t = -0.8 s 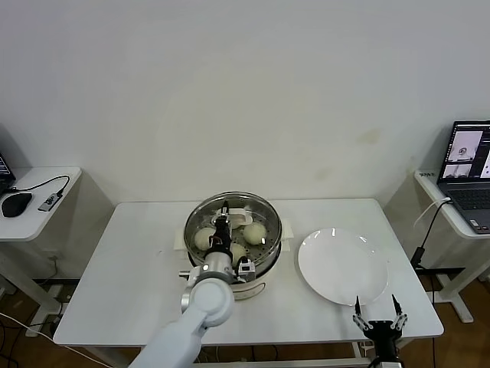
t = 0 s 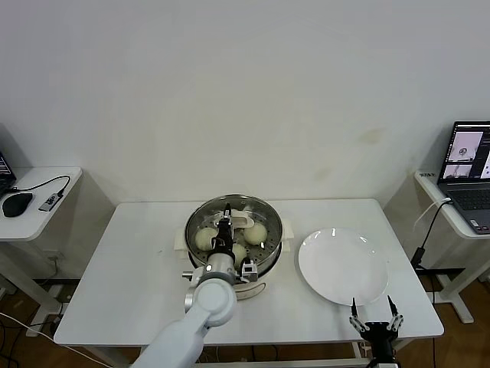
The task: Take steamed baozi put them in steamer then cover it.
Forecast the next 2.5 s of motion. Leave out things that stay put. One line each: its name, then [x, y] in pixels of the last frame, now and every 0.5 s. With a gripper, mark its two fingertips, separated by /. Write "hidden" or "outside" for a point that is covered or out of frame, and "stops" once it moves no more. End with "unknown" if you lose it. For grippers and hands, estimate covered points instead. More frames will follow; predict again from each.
robot's left gripper: [230, 203]/[231, 205] [230, 204]/[231, 209] [218, 201]/[223, 220] [181, 216]/[203, 238] [137, 271]/[173, 277] [125, 301]/[159, 297]
robot's right gripper: [388, 296]/[355, 298] [385, 297]/[352, 299] [383, 299]/[351, 301] [381, 295]/[348, 298] [382, 295]/[349, 300] [380, 299]/[347, 305]

